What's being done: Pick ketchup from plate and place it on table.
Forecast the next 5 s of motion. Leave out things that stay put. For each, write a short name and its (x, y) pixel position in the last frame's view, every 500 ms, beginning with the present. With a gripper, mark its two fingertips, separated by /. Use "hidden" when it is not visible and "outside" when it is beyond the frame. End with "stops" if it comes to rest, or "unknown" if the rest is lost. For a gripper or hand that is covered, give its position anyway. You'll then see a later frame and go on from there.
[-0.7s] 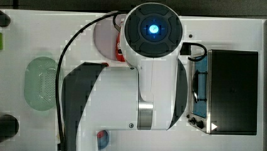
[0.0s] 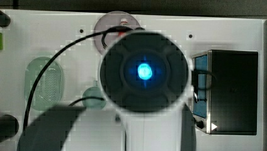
red ketchup bottle: (123, 41) hidden hidden hidden (119, 38) (119, 35) (118, 37) (135, 40) (151, 48) (149, 73) (143, 78)
gripper: (149, 92)/(125, 68) (139, 69)/(118, 58) (138, 65)/(120, 60) (136, 51)/(119, 49) (131, 50)/(115, 49) (128, 48)/(116, 47) (131, 50)/(118, 50) (144, 48)/(127, 45) (163, 72)/(146, 66) (156, 94)/(143, 88) (149, 95)/(136, 90)

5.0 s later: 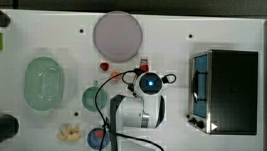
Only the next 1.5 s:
gripper: (149, 95)/(136, 90) (154, 90)/(137, 82) (152, 90)/(133, 77) (151, 78)/(128, 61)

